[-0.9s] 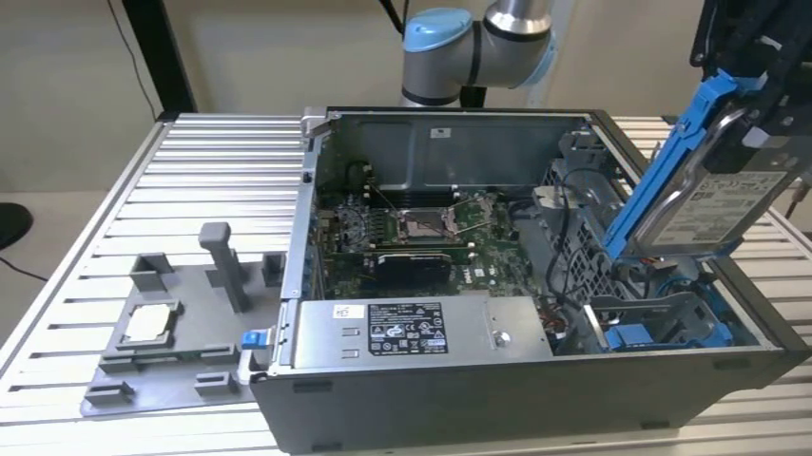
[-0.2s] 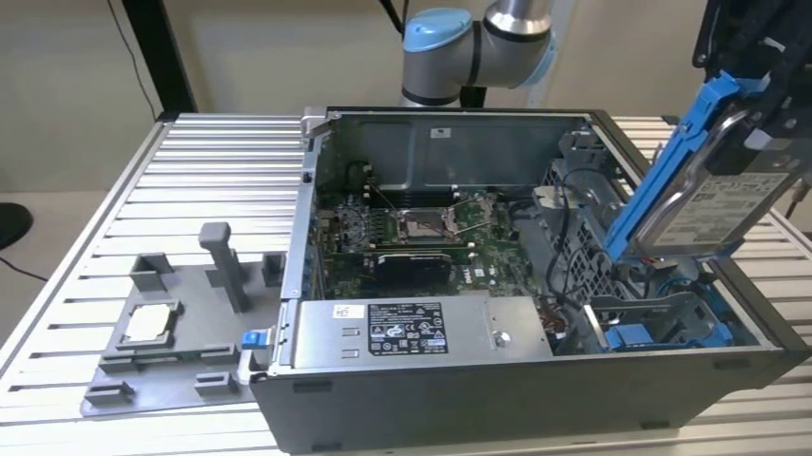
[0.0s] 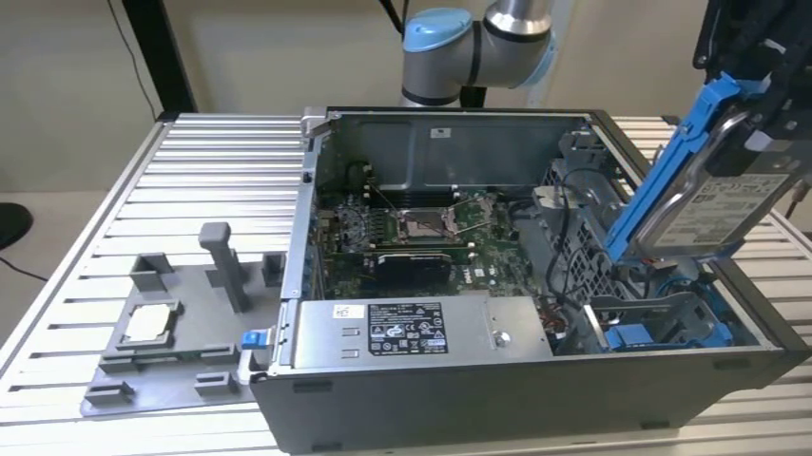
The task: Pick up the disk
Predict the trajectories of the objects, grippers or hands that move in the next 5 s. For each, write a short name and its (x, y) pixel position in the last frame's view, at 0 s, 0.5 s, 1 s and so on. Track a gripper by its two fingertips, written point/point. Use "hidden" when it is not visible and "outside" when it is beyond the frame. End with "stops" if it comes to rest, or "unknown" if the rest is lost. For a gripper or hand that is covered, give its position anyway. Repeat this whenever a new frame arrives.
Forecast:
hard disk in blue caddy: (716, 179) (719, 184) (725, 190) (728, 196) (726, 203) (725, 209) (722, 216) (720, 223) (722, 228) stops
black robot gripper: (727, 166)/(713, 153) (732, 171)/(718, 158) (738, 178)/(724, 165) (742, 185)/(728, 172) (740, 192)/(726, 179) (738, 199)/(724, 186) (734, 206)/(720, 193) (732, 214)/(718, 200) (733, 220)/(719, 206) stops

